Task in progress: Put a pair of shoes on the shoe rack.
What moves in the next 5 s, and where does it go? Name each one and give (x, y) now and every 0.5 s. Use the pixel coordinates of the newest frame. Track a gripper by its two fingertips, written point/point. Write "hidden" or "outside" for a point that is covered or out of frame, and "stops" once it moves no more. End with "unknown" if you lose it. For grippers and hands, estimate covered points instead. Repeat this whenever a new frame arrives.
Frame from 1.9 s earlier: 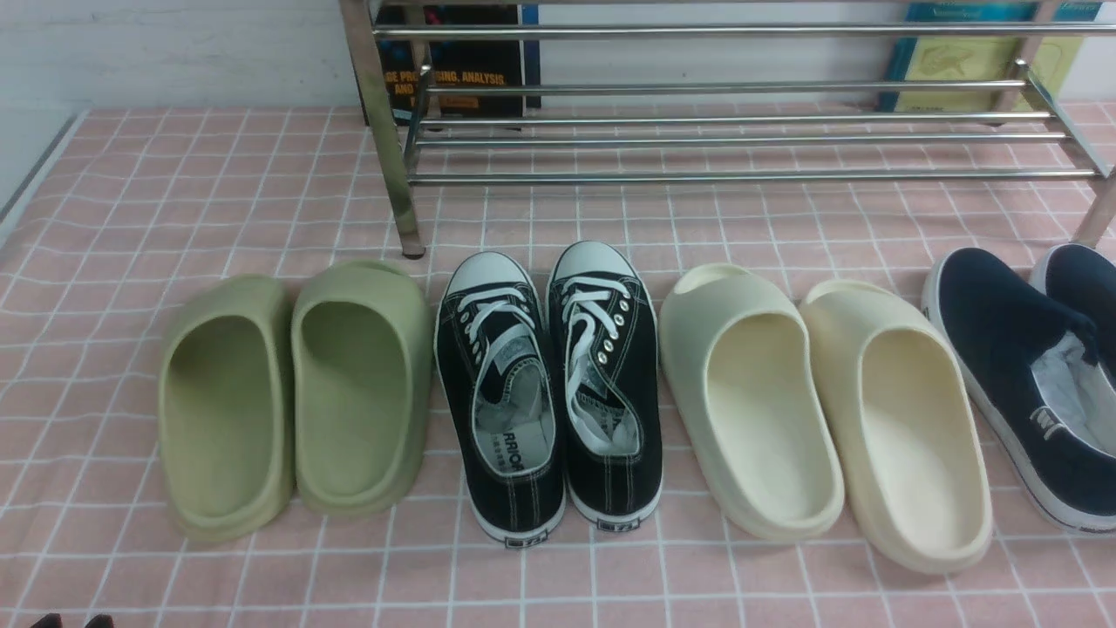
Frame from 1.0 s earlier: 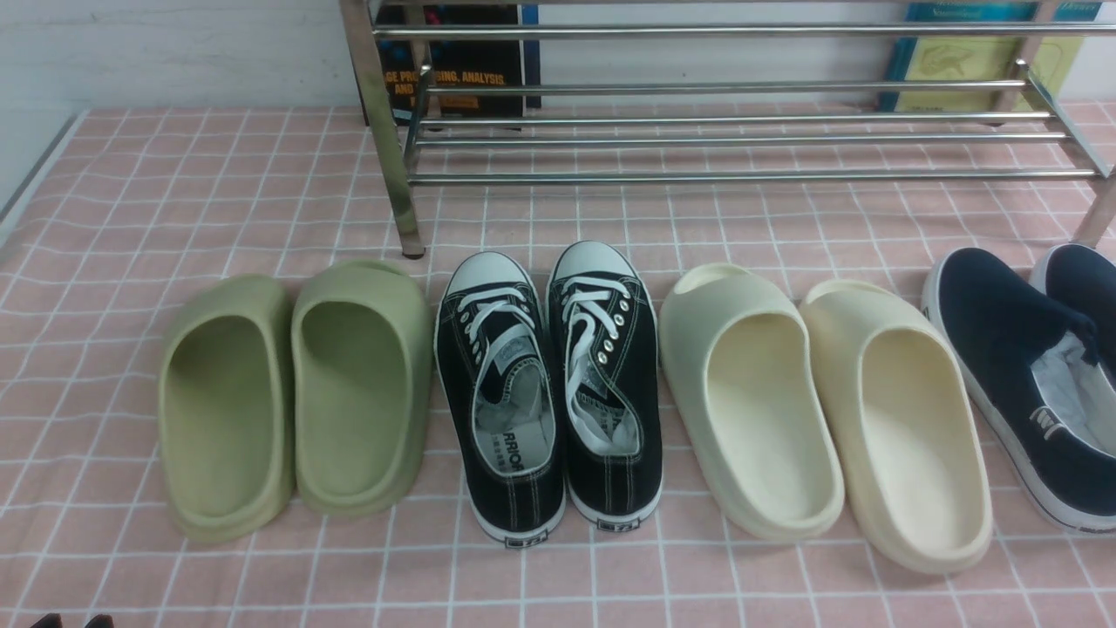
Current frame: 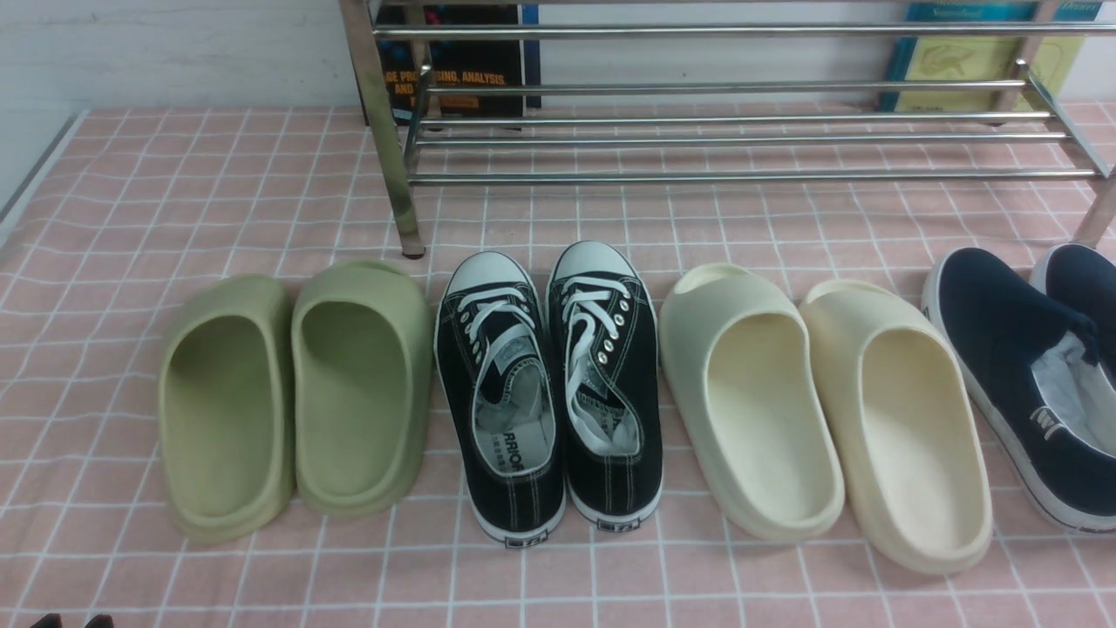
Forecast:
navy canvas shoe: (1036, 386) (1036, 386) (1036, 386) (1036, 386) (1040, 378) (1009, 241) (926, 143) (892, 124) (887, 126) stops
navy canvas shoe: (1086, 340) (1086, 340) (1086, 340) (1086, 340) (1086, 340) (1086, 340) (1086, 340) (1086, 340) (1086, 340) (1083, 316) (1074, 257)
robot's right gripper: outside outside outside (1035, 403)/(1089, 397) (1028, 428)/(1034, 427) (1014, 251)/(1019, 250) (894, 163)/(898, 162) (860, 143)/(883, 140) (1024, 51)/(1071, 38) (1101, 389)/outside outside

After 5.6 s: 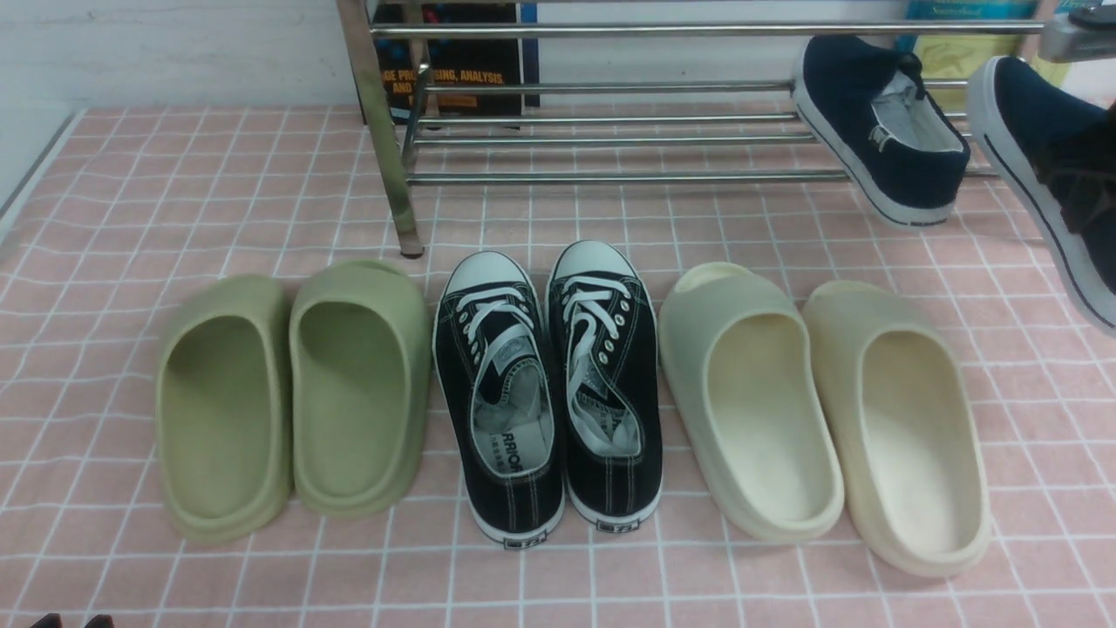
navy canvas shoe: (1064, 185) (1028, 151) (995, 137) (981, 136) (979, 135) (973, 132) (966, 130) stops
robot's right gripper: (1069, 214)/(1072, 213) (1018, 165)/(1021, 164) (957, 160)/(960, 159) (956, 132)/(997, 120) (1105, 165)/(1109, 165) (1046, 254)/(1046, 254) (1006, 223)/(1007, 223) (1053, 221)/(1078, 217) outside outside outside

